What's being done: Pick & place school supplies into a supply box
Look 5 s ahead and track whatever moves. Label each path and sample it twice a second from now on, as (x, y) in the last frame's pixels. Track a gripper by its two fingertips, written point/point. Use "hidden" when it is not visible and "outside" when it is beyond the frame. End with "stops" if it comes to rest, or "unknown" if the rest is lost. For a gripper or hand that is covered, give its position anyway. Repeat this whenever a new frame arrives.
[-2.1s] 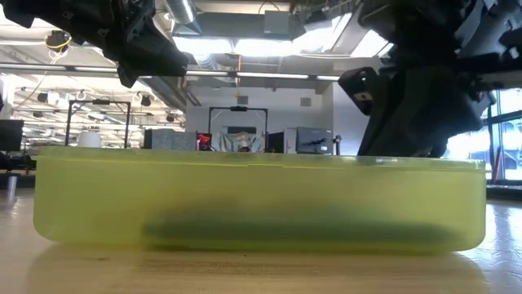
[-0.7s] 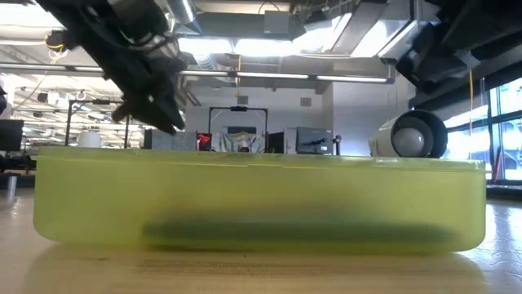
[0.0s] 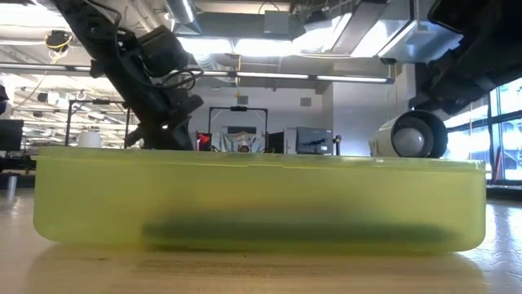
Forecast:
black pen: hidden hidden hidden hidden hidden hidden hidden (229, 46) (281, 107) (295, 166) (278, 192)
robot's left gripper: (186, 160)/(193, 157) (181, 164)/(195, 157) (172, 168)/(184, 164) (167, 181)/(179, 180) (163, 191)/(172, 192) (167, 193)/(169, 193) (194, 139)/(194, 139) (240, 37)/(240, 35) (299, 97)/(300, 95) (301, 173)/(303, 171) (296, 177)/(303, 171)
robot's right gripper: (449, 72)/(428, 94) (450, 79)/(433, 96) (434, 79)/(421, 95) (434, 80)/(420, 95) (435, 83)/(421, 97) (436, 86)/(422, 100) (437, 87)/(422, 100) (414, 87)/(405, 97) (414, 87)/(405, 96) (416, 90)/(406, 99) (420, 99)/(410, 106)

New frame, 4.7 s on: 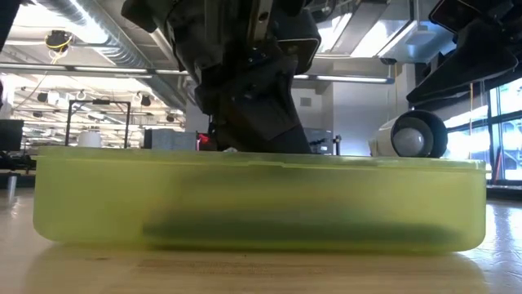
black pen: (285, 180) (274, 200) (269, 208) stops
robot's left gripper: (302, 173)/(305, 169) (298, 141)/(308, 127) (226, 69)/(235, 60) (197, 57)/(198, 53) (182, 76)/(186, 74) (154, 149)/(162, 149) (145, 168)/(154, 167) (132, 190)/(140, 192) (131, 195)/(135, 196) (136, 189)/(137, 190) (209, 103)/(210, 102)
robot's right gripper: (417, 92)/(407, 100) (420, 99)/(410, 106) (420, 98)/(410, 106) (401, 101)/(396, 107) (385, 107)/(384, 113) (382, 110)/(381, 117) (382, 110)/(381, 117) (383, 111)/(382, 118) stops

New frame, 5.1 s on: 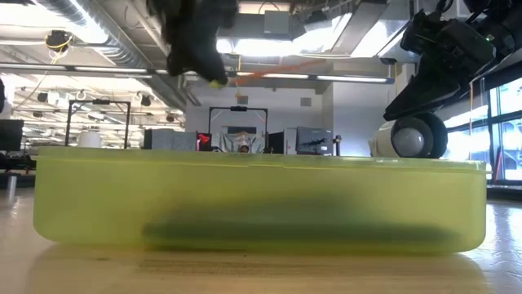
orange pencil with eraser cap: (268, 73) (268, 88) (231, 135) (229, 186) (231, 201) stops
robot's left gripper: (221, 85)/(221, 84) (191, 90)/(191, 87) (152, 131)/(153, 129) (124, 189)/(125, 188) (128, 184)/(130, 177) (220, 62)/(223, 49) (225, 49)/(227, 45) (222, 90)/(225, 86) (215, 111)/(217, 107) stops
robot's right gripper: (385, 114)/(383, 119) (396, 117)/(392, 124) (401, 122)/(396, 129) (403, 122)/(398, 129) (400, 119)/(395, 126) (387, 113)/(384, 121) (353, 97)/(355, 102) (342, 138)/(338, 138) (344, 180)/(334, 176) (345, 198)/(338, 195) (344, 200)/(342, 200)

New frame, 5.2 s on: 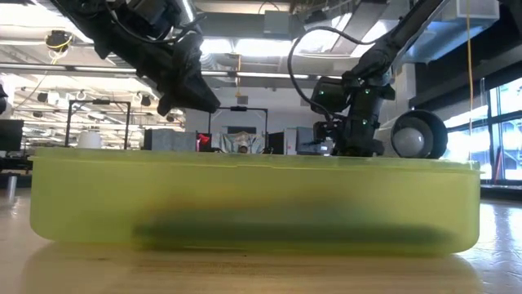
pink-handled scissors: hidden hidden hidden (319, 85) (315, 134) (313, 137) (318, 155) (335, 202) (338, 212) stops
robot's left gripper: (216, 109)/(218, 105) (217, 104)/(220, 99) (215, 100)/(219, 95) (211, 92)/(215, 86) (207, 84)/(211, 78) (207, 84)/(210, 78) (207, 84)/(210, 78) (207, 84)/(210, 77) (229, 81)/(232, 75) (231, 84)/(233, 79) (229, 90)/(233, 78)
robot's right gripper: (344, 200)/(343, 200) (347, 153)/(346, 154) (386, 105)/(383, 114) (343, 84)/(341, 101) (343, 149)/(341, 161) (347, 154)/(344, 165) (350, 154)/(344, 165) (356, 152)/(347, 166) (332, 92)/(327, 108) (345, 74)/(343, 87) (340, 89)/(342, 99)

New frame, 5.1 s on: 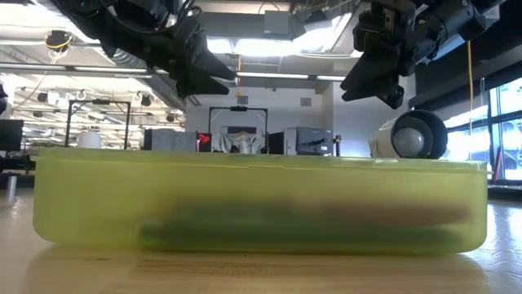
yellow pencil: hidden hidden hidden hidden hidden hidden hidden hidden (263, 96) (275, 105) hidden
robot's left gripper: (229, 91)/(233, 77) (245, 104)/(252, 93) (250, 160)/(258, 155) (254, 181)/(262, 180) (249, 192)/(254, 194) (248, 202)/(248, 202) (243, 189)/(243, 189) (232, 164)/(232, 164) (218, 95)/(218, 95) (193, 78)/(192, 77) (167, 153)/(167, 152)
robot's right gripper: (340, 89)/(342, 99) (339, 91)/(341, 101) (340, 94)/(343, 103) (342, 96)/(345, 106) (342, 96)/(345, 106) (342, 96)/(345, 105) (351, 89)/(352, 100) (356, 90)/(356, 101) (392, 115)/(391, 124) (419, 68)/(413, 82) (432, 62)/(425, 77)

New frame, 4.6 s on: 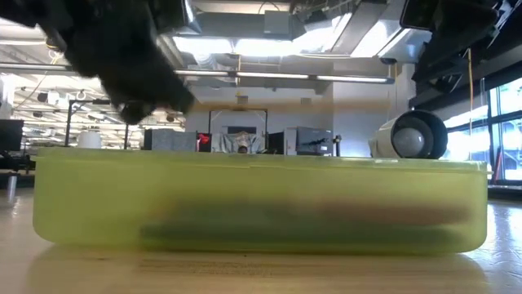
robot's left gripper: (190, 102)/(189, 101) (169, 153)/(169, 153) (160, 168)/(157, 162) (186, 70)/(187, 57) (183, 78)/(183, 78) (161, 111)/(161, 111) (161, 115)/(162, 105) (153, 126)/(147, 96) (143, 151)/(136, 131) (141, 179)/(139, 160) (150, 185)/(149, 170)
robot's right gripper: (420, 66)/(414, 80) (432, 62)/(425, 77) (432, 62)/(425, 77) (405, 58)/(399, 70) (390, 97)/(382, 108) (388, 155)/(373, 163) (389, 164)/(375, 171) (385, 160)/(371, 169) (381, 161)/(369, 168) (387, 188)/(373, 190) (371, 211)/(358, 205)

